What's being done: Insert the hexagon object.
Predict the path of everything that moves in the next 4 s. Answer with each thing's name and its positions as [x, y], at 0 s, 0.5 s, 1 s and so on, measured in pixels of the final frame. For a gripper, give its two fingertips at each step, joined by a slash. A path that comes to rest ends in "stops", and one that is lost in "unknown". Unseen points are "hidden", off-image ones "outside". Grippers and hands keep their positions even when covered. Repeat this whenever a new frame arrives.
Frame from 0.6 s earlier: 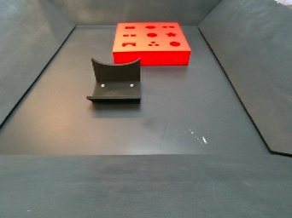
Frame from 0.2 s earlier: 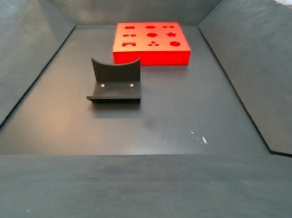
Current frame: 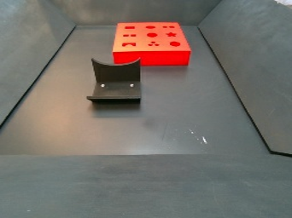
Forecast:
brown hexagonal peg: hidden hidden [172, 16] [173, 20] [176, 23] [177, 26] [177, 30] [175, 35] [174, 40]
robot gripper: outside outside [166, 12]/[179, 12] [167, 16]/[181, 17] [170, 20]/[183, 20] [171, 23]/[184, 23] [171, 27]/[184, 27] [170, 32]/[182, 32] [169, 38]/[181, 38]

